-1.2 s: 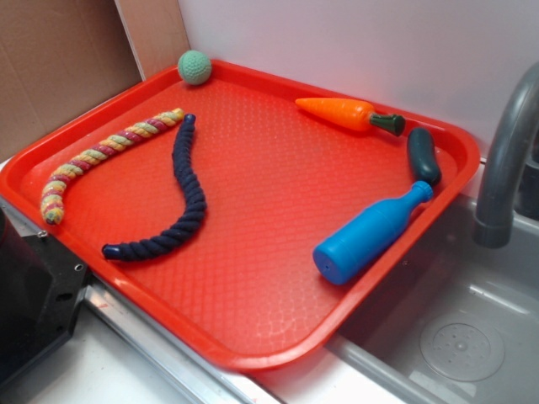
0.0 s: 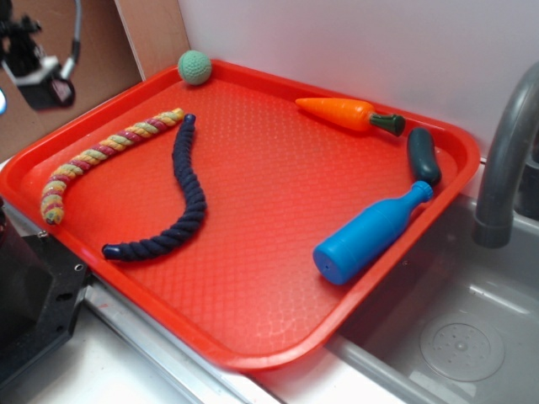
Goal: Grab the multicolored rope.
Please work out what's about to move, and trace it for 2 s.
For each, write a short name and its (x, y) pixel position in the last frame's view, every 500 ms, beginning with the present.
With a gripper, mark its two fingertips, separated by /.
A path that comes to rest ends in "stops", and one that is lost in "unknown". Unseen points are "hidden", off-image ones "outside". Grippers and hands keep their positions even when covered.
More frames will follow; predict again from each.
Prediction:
multicolored rope: (101, 153) (101, 153) (103, 158) (101, 129) (99, 111)
robot's right gripper: (0, 107)/(58, 101) (27, 159)/(81, 158) (46, 197)/(92, 202) (61, 168)/(85, 172) (91, 32)/(108, 38)

